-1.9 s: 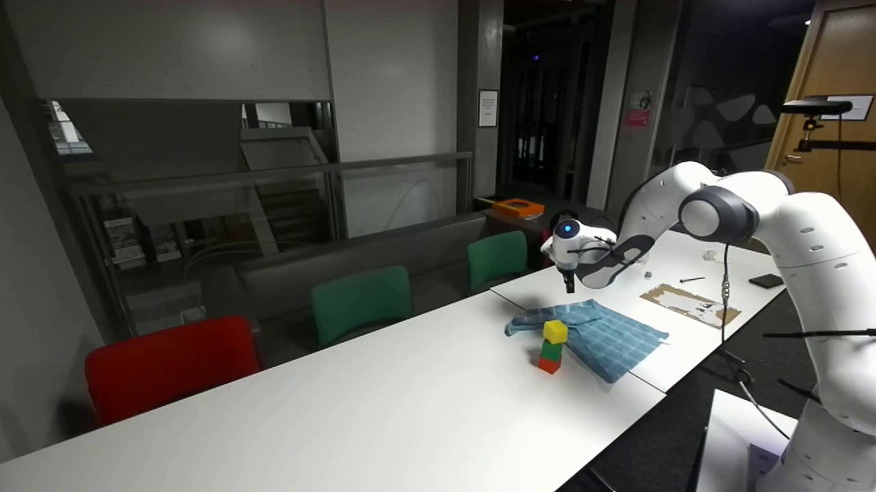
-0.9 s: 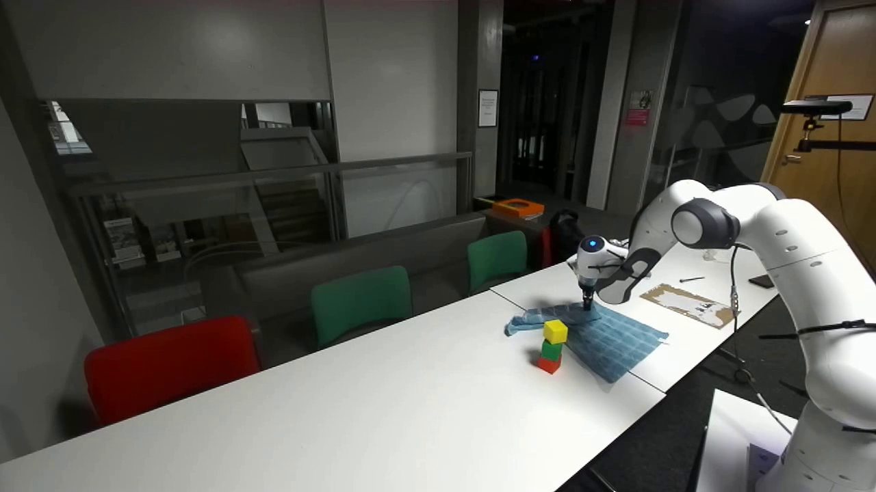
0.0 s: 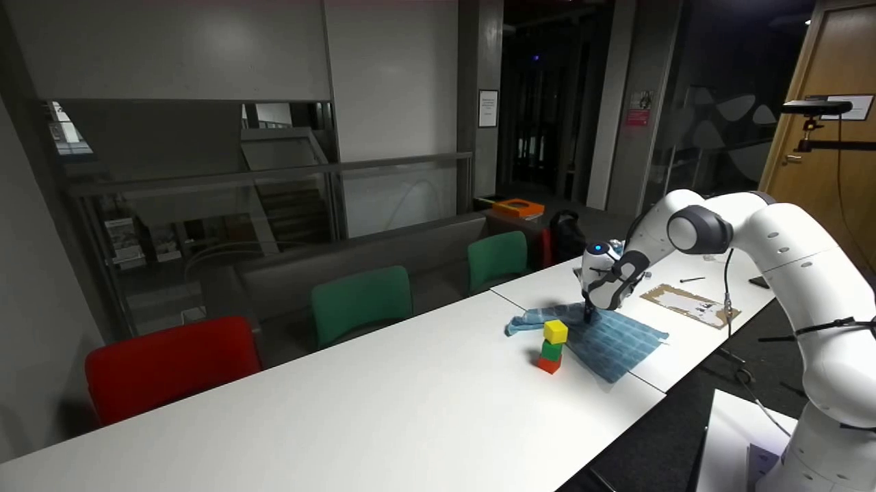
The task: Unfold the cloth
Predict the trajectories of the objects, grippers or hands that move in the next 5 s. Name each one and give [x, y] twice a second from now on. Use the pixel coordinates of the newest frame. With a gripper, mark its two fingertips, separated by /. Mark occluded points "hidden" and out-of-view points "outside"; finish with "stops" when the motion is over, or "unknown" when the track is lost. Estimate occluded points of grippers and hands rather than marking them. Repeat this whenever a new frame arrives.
blue checked cloth: [598, 336] [598, 336] [598, 335] [598, 333] [598, 333] [606, 330] [608, 329] [608, 326] stops
gripper: [592, 304]/[587, 322] [595, 308]/[590, 324] [592, 314]/[590, 321] [591, 317]/[591, 317] [592, 312]/[591, 313] [604, 296]/[604, 297] [605, 294]/[604, 295] [606, 285]/[605, 286] [614, 271]/[613, 272] [614, 273]/[613, 274] [615, 288]/[615, 288]

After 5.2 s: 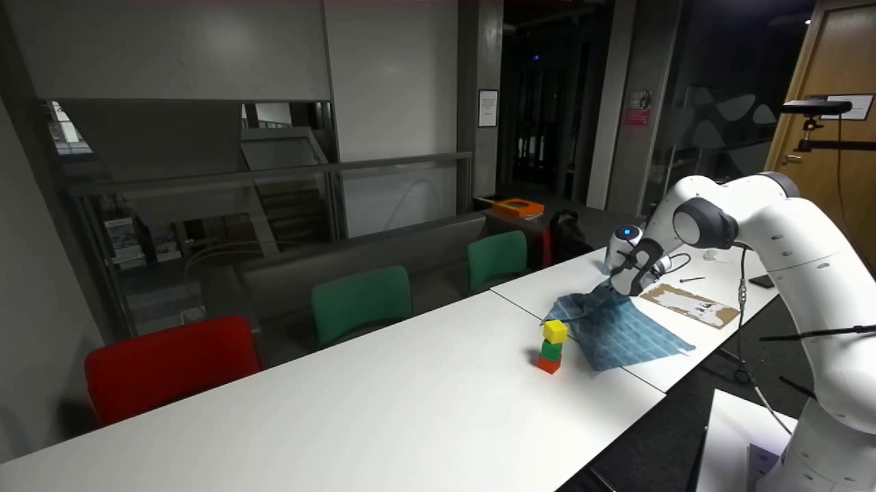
blue checked cloth: [615, 328] [615, 329] [617, 331] [619, 332] [620, 333] [620, 333] [625, 336] [630, 338] [634, 340] stops
gripper: [618, 291]/[617, 292] [629, 298]/[628, 299] [648, 306]/[647, 307] [650, 317]/[649, 317] [650, 323]/[649, 323] [649, 324]/[649, 325] [641, 329]/[641, 330] [661, 329]/[660, 330] [677, 336]/[676, 336] [679, 336]/[678, 337] [673, 314]/[672, 314]

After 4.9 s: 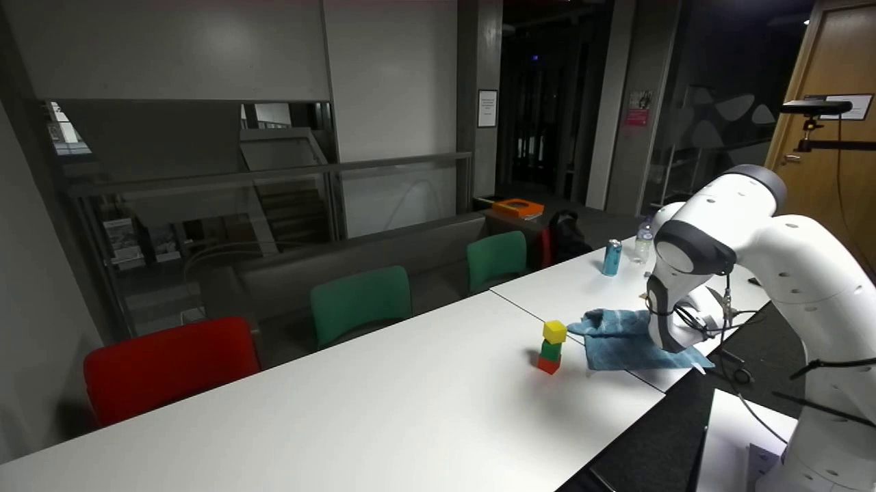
gripper: [677, 318]/[675, 319] [657, 303]/[656, 303] [656, 300]/[655, 300] [653, 285]/[652, 285] [643, 270]/[641, 270] [645, 271]/[635, 274] [650, 271]/[627, 277] [644, 288]/[622, 295] [648, 314]/[626, 320] stops

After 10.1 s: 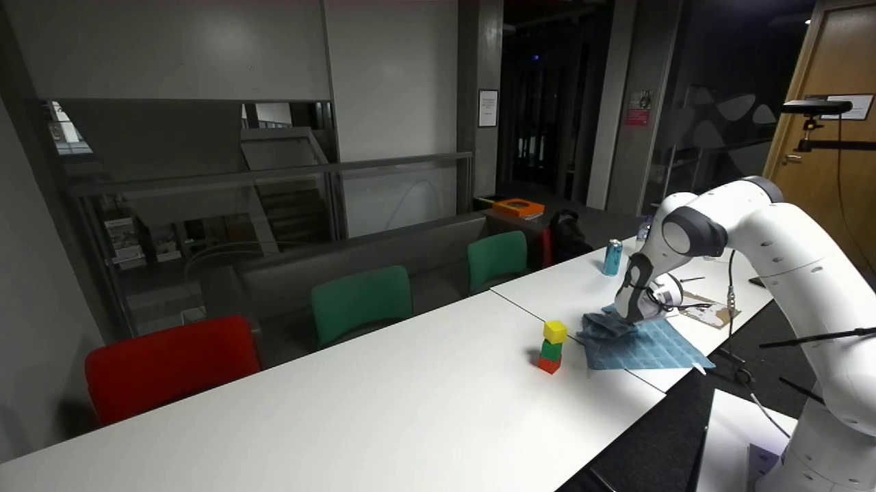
gripper: [636, 323]/[635, 323] [645, 307]/[644, 307] [642, 291]/[641, 291] [628, 285]/[627, 285] [620, 280]/[620, 280] [611, 271]/[611, 271] [608, 274]/[607, 274] [607, 282]/[607, 282] [606, 289]/[606, 289] stops

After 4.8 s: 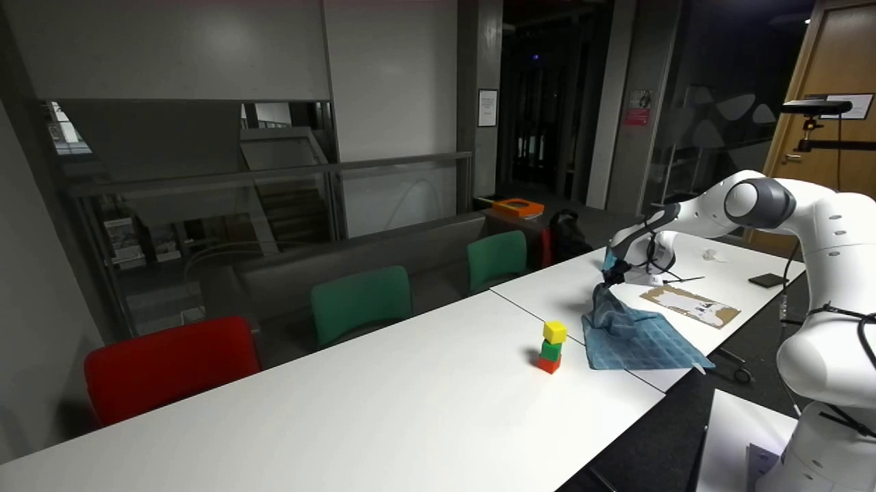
gripper: [605, 289]/[604, 289] [597, 284]/[596, 283] [586, 268]/[586, 268] [587, 267]/[584, 265] [593, 276]/[579, 267] [596, 277]/[576, 265] [602, 283]/[582, 271] [610, 292]/[589, 279] [625, 290]/[604, 277] [626, 292]/[603, 283] [632, 298]/[609, 291]

